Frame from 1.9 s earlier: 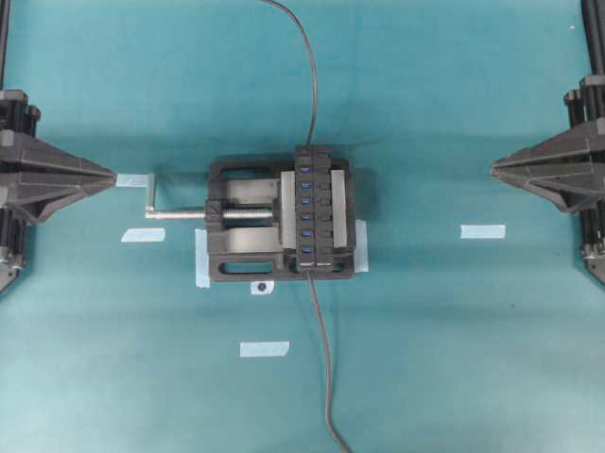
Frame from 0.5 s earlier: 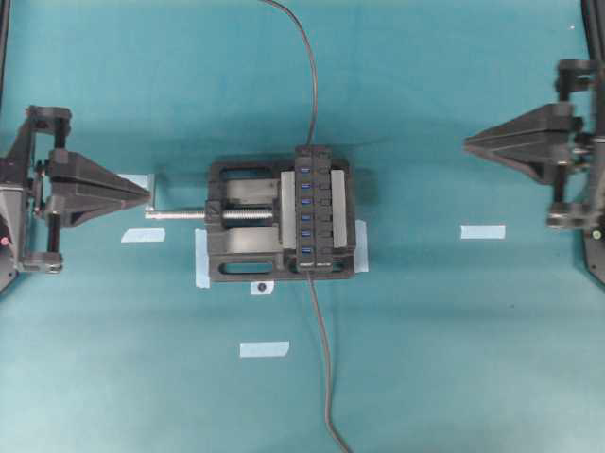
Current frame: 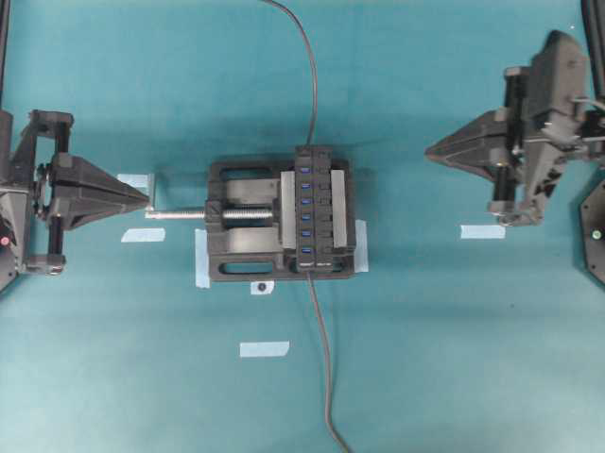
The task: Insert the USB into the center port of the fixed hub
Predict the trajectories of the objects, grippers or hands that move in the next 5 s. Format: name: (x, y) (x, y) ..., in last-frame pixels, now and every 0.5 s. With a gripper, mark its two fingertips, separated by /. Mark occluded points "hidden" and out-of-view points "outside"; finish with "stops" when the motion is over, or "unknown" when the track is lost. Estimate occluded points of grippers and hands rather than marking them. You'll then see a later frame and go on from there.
robot's right gripper: (428, 153)/(428, 153) (400, 152)/(400, 152) (372, 155)/(372, 154) (340, 154)/(340, 154) (330, 158)/(330, 158) (325, 157)/(326, 150) (313, 176)/(322, 128) (298, 173)/(305, 126) (297, 163)/(301, 136) (300, 154)/(301, 147) (301, 153)/(302, 146)

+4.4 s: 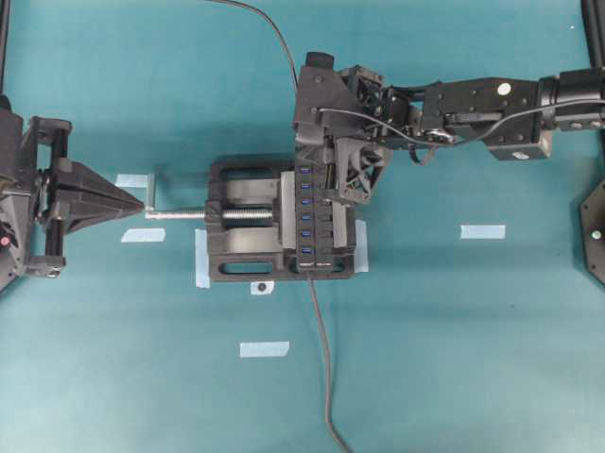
black USB plug with cable: (305, 152) (306, 151) (307, 150) (307, 149) (306, 161) (305, 173) (303, 183) (303, 192) stops
robot's right gripper: (300, 153)/(301, 147) (301, 153)/(302, 147) (299, 147)/(300, 142) (299, 158)/(300, 152) (300, 168)/(301, 162) (299, 185)/(299, 179) (298, 191)/(299, 185) (299, 196)/(299, 190) (300, 198)/(300, 192) stops

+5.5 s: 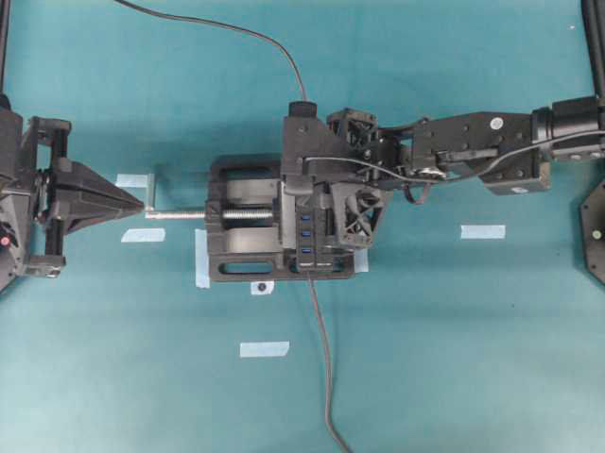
robot's right gripper: (305, 200)/(305, 194) (307, 200)/(307, 194) (309, 201)/(309, 196) (308, 200)/(308, 194) (309, 210)/(311, 180) (307, 217)/(310, 174) (307, 213)/(310, 168) (329, 207)/(332, 160) (350, 206)/(352, 158) (372, 206)/(374, 156) (383, 208)/(385, 158)

